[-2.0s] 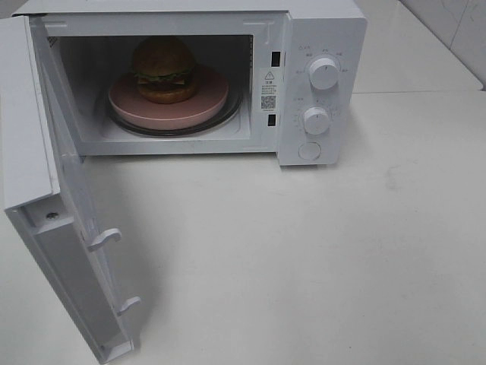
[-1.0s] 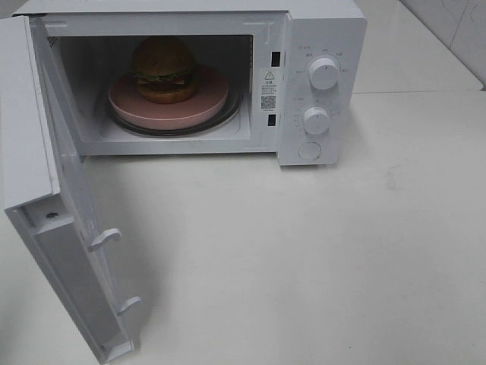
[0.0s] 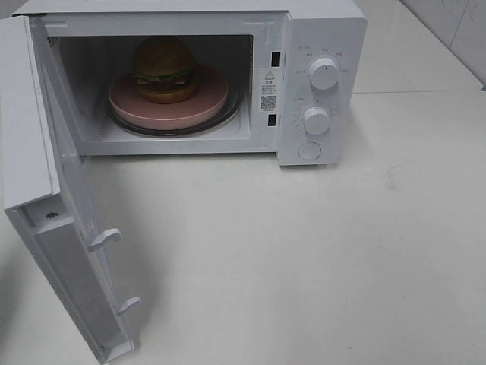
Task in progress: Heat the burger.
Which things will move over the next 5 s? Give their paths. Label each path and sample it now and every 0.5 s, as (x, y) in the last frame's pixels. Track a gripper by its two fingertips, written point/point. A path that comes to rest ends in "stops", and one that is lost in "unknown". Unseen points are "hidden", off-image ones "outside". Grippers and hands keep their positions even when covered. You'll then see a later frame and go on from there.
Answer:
white microwave door: (61, 182) (64, 182) (89, 171) (137, 142) (154, 113) (156, 98) (156, 94) stops
left gripper: outside outside (41, 148)/(44, 156) (100, 128)/(104, 134) (149, 98)/(154, 103) (192, 81)/(198, 84) (226, 76)/(232, 78) (234, 76)/(240, 79) (244, 116)/(250, 119) (238, 185)/(245, 187) (159, 209)/(166, 208)

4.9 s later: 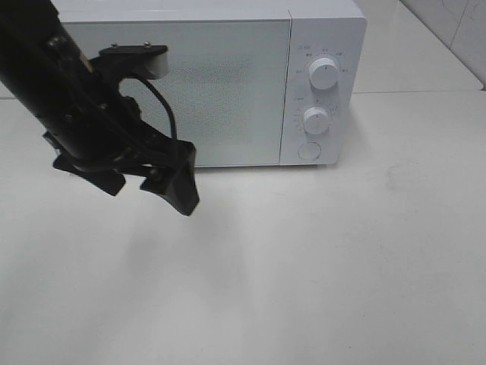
left gripper: (185, 211)/(192, 210) (79, 203)/(86, 202) outside outside outside outside outside outside outside outside outside

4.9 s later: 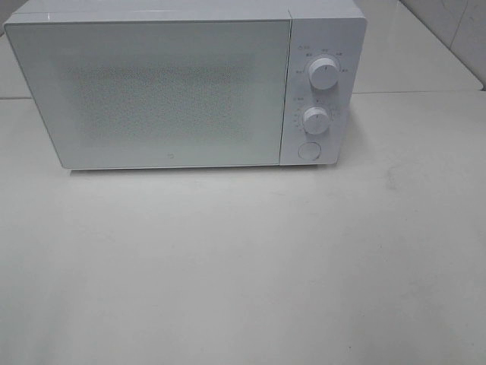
right gripper: outside outside (472, 106)/(478, 91) (463, 112)/(481, 101) (405, 134)/(466, 126) (347, 144)/(414, 141) (320, 138)/(386, 136) (301, 129)/(365, 127) (286, 120)/(347, 120) (286, 118)/(346, 118) (286, 116)/(344, 117)

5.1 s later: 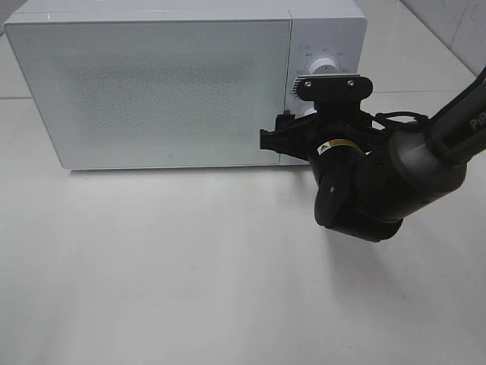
right gripper: (286, 116)/(344, 116) (301, 117)/(330, 119) (302, 115)/(330, 122) (306, 112)/(325, 126) (310, 110)/(320, 130) (314, 107)/(315, 134) (301, 98)/(297, 149) (292, 96)/(292, 153) (276, 109)/(285, 144) (303, 141)/(313, 188) (380, 193)/(389, 210)

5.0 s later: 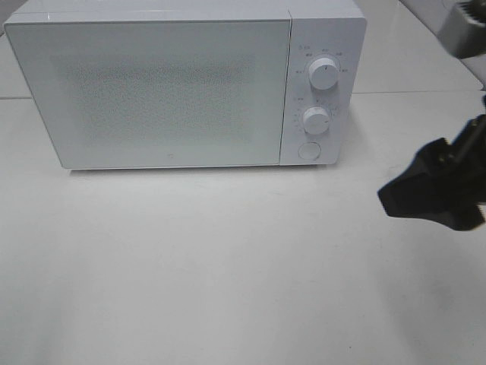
right gripper: (380, 193)/(389, 210) outside outside outside outside outside outside outside outside outside (437, 97)/(441, 83)

